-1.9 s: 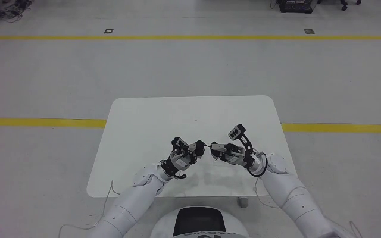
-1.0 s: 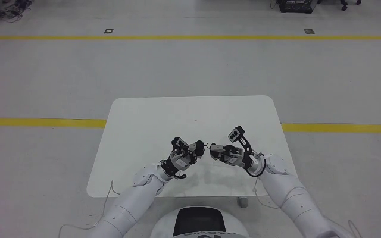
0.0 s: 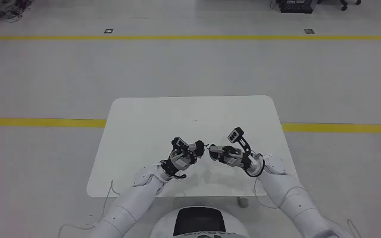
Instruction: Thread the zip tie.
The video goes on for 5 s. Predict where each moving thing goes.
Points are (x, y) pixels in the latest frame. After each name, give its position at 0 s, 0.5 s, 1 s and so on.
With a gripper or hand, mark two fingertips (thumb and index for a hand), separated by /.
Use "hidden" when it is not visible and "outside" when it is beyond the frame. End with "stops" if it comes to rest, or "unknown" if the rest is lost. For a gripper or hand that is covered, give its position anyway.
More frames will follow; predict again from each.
hand on the right: (210, 148)/(210, 148) (209, 148)/(210, 148) (208, 149)/(209, 148) (207, 149)/(208, 149) (207, 150)/(207, 149) (206, 150)/(207, 149) (205, 151)/(206, 150) (205, 152)/(206, 151) (204, 153)/(205, 152) (206, 149)/(206, 152) (218, 138)/(213, 149)
robot's right gripper: (209, 148)/(208, 149) (208, 149)/(208, 149) (207, 149)/(207, 149) (206, 150)/(206, 150) (205, 150)/(205, 150) (204, 151)/(204, 151) (204, 151)/(204, 152) (203, 153)/(203, 153) (202, 154)/(202, 155) (204, 151)/(204, 152) (217, 135)/(209, 151)

